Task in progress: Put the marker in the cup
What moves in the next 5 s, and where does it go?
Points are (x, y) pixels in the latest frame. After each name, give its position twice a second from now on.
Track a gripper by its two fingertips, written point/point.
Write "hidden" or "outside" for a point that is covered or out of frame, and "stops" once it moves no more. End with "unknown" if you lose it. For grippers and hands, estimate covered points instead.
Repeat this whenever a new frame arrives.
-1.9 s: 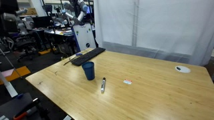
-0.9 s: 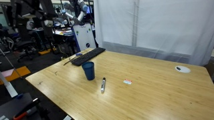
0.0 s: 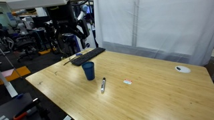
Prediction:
gripper: (84, 47)/(64, 49) (83, 49)/(63, 50) (86, 62)/(66, 62) (93, 67)/(77, 68) (102, 75)/(88, 76) (103, 75)/(88, 76) (109, 76)/(94, 78) (110, 81)/(97, 81) (110, 85)/(97, 85) (110, 89)/(98, 88) (108, 88)/(103, 88)

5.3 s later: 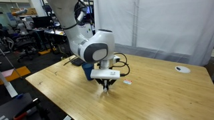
black and white marker: (106, 85) (108, 79) (99, 67) (89, 56) (90, 58) (91, 60) (89, 62) (90, 65) (90, 69) (85, 75) (86, 75)
blue plastic cup: (89, 71) (89, 71) (89, 71) (89, 71) (89, 71) (89, 71) (89, 71) (89, 71) (88, 72) (86, 74) (86, 74)
gripper: (107, 88)/(104, 88) (111, 83)/(108, 83) (101, 70)/(97, 70) (92, 57)/(88, 57) (92, 61)/(89, 61) (94, 61)/(91, 61) (90, 63)/(87, 62) (93, 66)/(90, 66) (98, 64)/(94, 65) (101, 63)/(90, 63) (104, 57)/(91, 58)

